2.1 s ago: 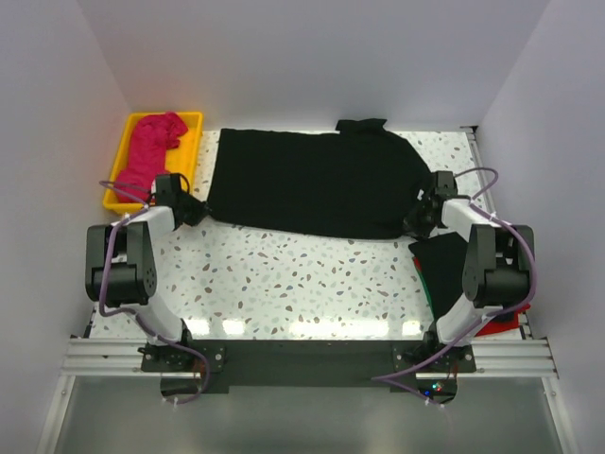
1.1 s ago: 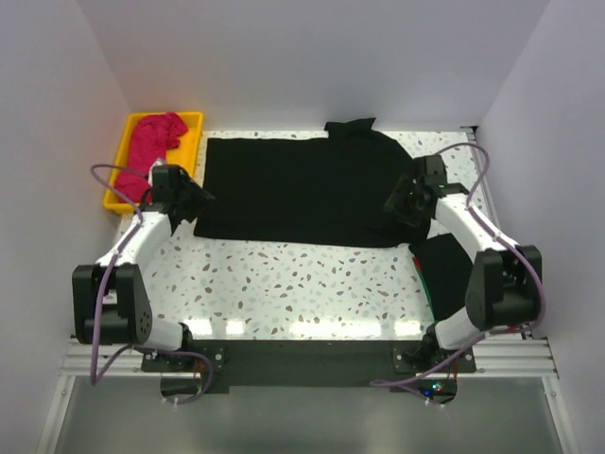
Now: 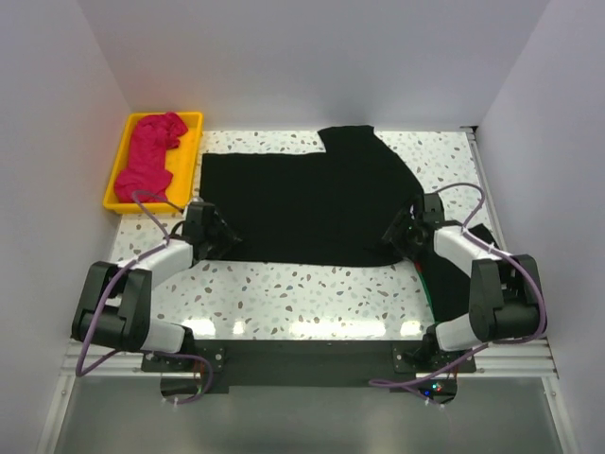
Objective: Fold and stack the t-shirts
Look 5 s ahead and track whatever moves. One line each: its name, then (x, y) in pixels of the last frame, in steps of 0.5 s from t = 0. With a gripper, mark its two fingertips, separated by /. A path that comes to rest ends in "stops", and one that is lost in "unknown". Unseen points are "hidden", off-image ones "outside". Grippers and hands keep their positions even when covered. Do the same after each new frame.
robot's left gripper: (229, 248)/(238, 239) (228, 203)/(242, 197) (219, 211)/(234, 206) (219, 214)/(234, 208) stops
robot's right gripper: (380, 242)/(394, 252) (375, 192)/(390, 200) (347, 201)/(361, 204) (345, 203)/(359, 205) (341, 203)/(353, 205) (348, 204)/(348, 204) (337, 195)/(337, 195) (339, 198)/(346, 199) (344, 200)/(351, 201) (344, 205)/(348, 205) (346, 203)/(346, 203)

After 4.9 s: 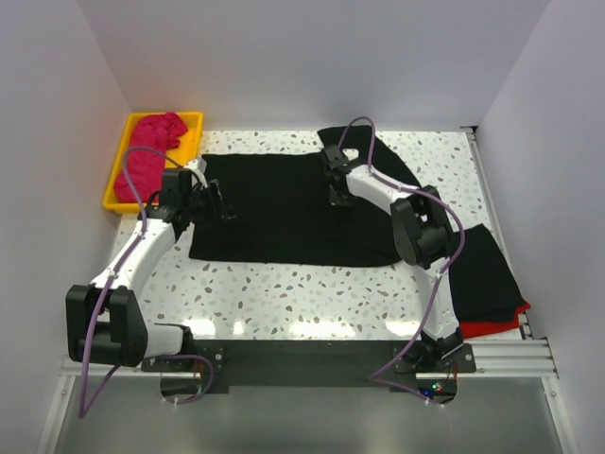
robot's left gripper: (220, 218)/(235, 212) (221, 218)/(235, 212) (221, 218)/(235, 212) (221, 218)/(235, 212) (222, 218)/(236, 212) (222, 219)/(236, 213) (222, 219)/(236, 213) (222, 219)/(236, 213) (222, 220)/(237, 214) (220, 223)/(235, 216) (199, 229)/(208, 220)
robot's right gripper: (346, 204)/(347, 204) (339, 202)/(340, 202) (327, 199)/(327, 198) (323, 202)/(345, 199) (370, 185)/(380, 187) (366, 190)/(375, 192) (370, 192)/(371, 192) (374, 186)/(374, 186) (373, 176)/(374, 176) (373, 181)/(383, 183) (367, 183)/(379, 185)

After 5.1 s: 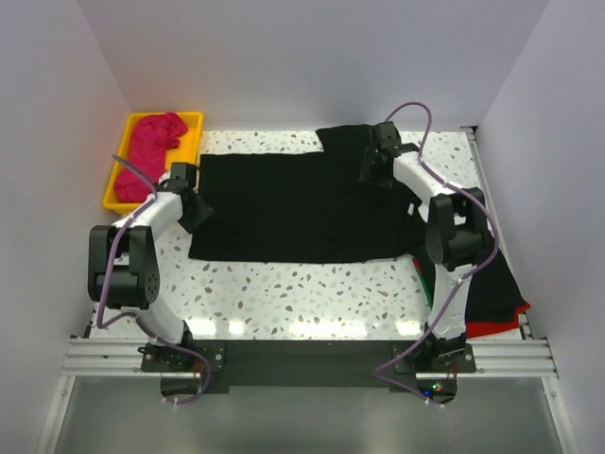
robot's right gripper: (365, 183)/(376, 185) (345, 184)/(356, 187) (341, 185)/(352, 187) (334, 185)/(346, 187) (324, 197)/(336, 196) (326, 202)/(335, 201) (327, 201)/(330, 201) (325, 204)/(330, 203) (330, 202)/(330, 202) (335, 193)/(335, 193) (336, 194)/(336, 194)

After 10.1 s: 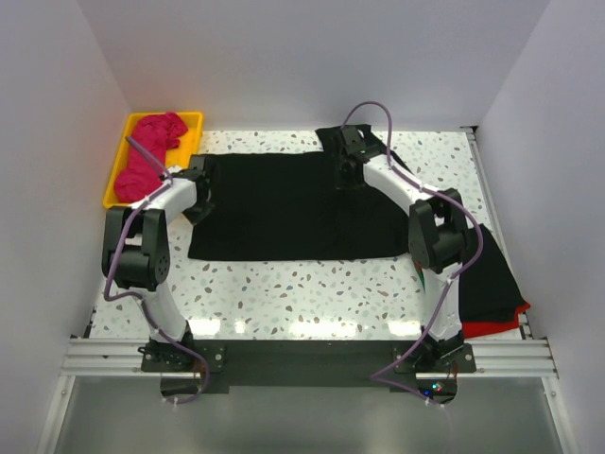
robot's left gripper: (196, 221)/(196, 221) (194, 218)/(194, 218) (193, 212)/(193, 212) (191, 214)/(199, 208) (234, 200)/(246, 192) (263, 224)/(274, 219) (261, 233)/(272, 227) (240, 162)/(253, 154) (219, 157)/(233, 153) (209, 163)/(223, 160) (214, 160)/(225, 157)
robot's right gripper: (345, 187)/(345, 187) (352, 185)/(352, 185) (356, 184)/(356, 185) (346, 179)/(354, 180) (357, 183)/(370, 186) (356, 210)/(370, 215) (362, 227)/(376, 234) (353, 152)/(367, 160) (369, 133)/(380, 141) stops

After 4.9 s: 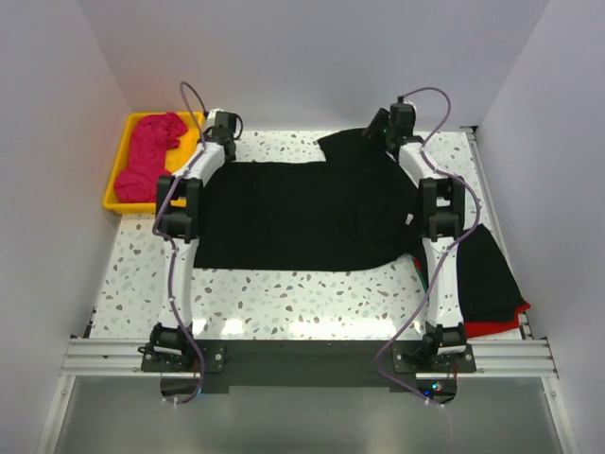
robot's left gripper: (212, 160)/(223, 157) (217, 160)/(226, 157) (221, 161)/(221, 161) (218, 164)/(226, 161) (215, 159)/(225, 155) (220, 164)/(225, 163) stops
robot's right gripper: (365, 130)/(376, 137) (366, 133)/(378, 139) (366, 133)/(378, 139) (367, 133)/(380, 140) (368, 133)/(380, 140) (369, 133)/(382, 140) (373, 135)/(386, 141) (369, 134)/(381, 140) (367, 137)/(370, 139) (374, 141)/(374, 141) (391, 119)/(391, 119)

